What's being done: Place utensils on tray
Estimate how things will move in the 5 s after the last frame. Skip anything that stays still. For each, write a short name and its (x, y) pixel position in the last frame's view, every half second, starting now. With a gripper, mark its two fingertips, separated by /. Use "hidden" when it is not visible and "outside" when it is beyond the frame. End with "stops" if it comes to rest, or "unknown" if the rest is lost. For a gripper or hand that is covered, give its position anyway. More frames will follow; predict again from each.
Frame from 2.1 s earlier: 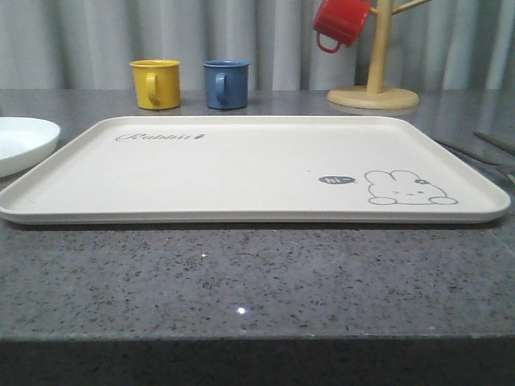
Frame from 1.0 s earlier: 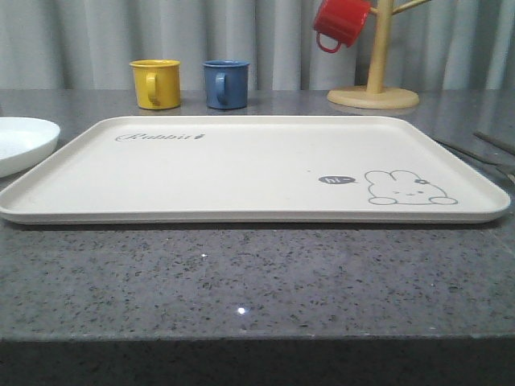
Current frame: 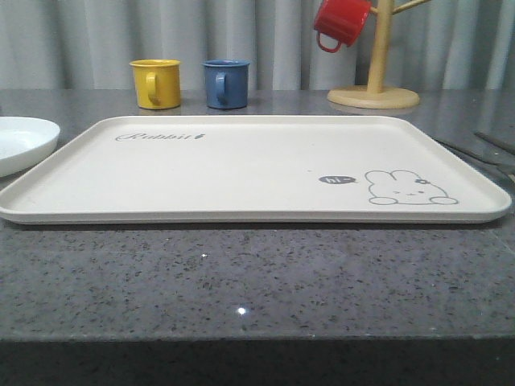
white plate: (23, 145) (23, 145) (23, 145) (23, 145) (23, 145) (23, 145) (17, 142) (26, 88) (76, 64) (160, 138) (160, 156)
left gripper: outside outside outside outside outside (0, 179)/(0, 159) outside outside (106, 73)/(98, 58) (202, 153)/(192, 138) (205, 147)/(190, 138)

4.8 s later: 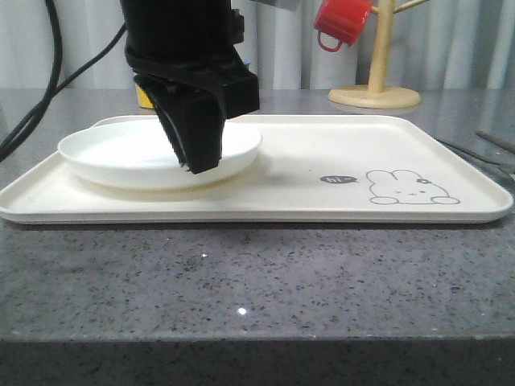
left gripper: (204, 170)/(193, 158) (205, 109)/(185, 104) outside outside outside outside outside outside outside outside outside

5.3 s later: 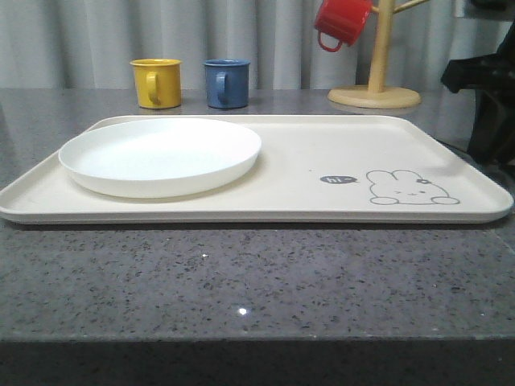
metal fork: (488, 162) (486, 159) (486, 158) (482, 139) (448, 107) (332, 123) (308, 157) (307, 163) stops
right gripper: (476, 161)/(503, 163) (480, 166)/(498, 168) (483, 166)/(494, 169) (482, 151)/(493, 153) (440, 115)/(451, 118) (315, 124)/(325, 125) (297, 154)/(308, 155) (293, 159)/(311, 159) (312, 142)/(341, 143) (404, 107)/(433, 109) (497, 100)/(513, 101)

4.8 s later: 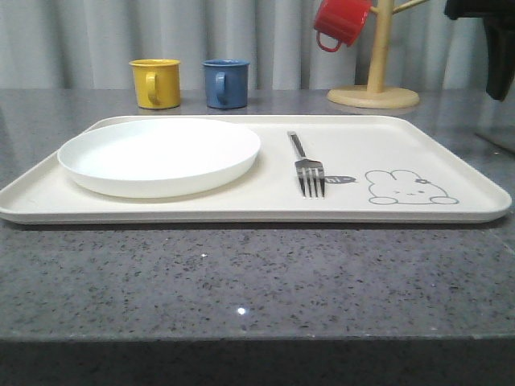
pair of metal chopsticks: (499, 144) (499, 144) (499, 143) (496, 136) (459, 112) (399, 146) (367, 165) (363, 170) stops
right gripper: (497, 100)/(513, 101) outside outside outside (444, 107)/(460, 109) (384, 142)/(401, 144) (354, 159)/(380, 162) (370, 154)/(409, 157) (491, 112)/(513, 113) outside outside

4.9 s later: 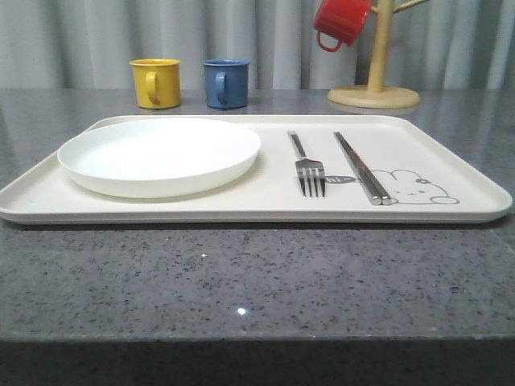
metal spoon: hidden hidden hidden (485, 77) (436, 144) (429, 174) stops
right gripper: outside outside outside (487, 89)/(497, 91) (414, 137)/(425, 139) (408, 165)/(419, 167) (403, 143)/(428, 145) outside outside outside outside

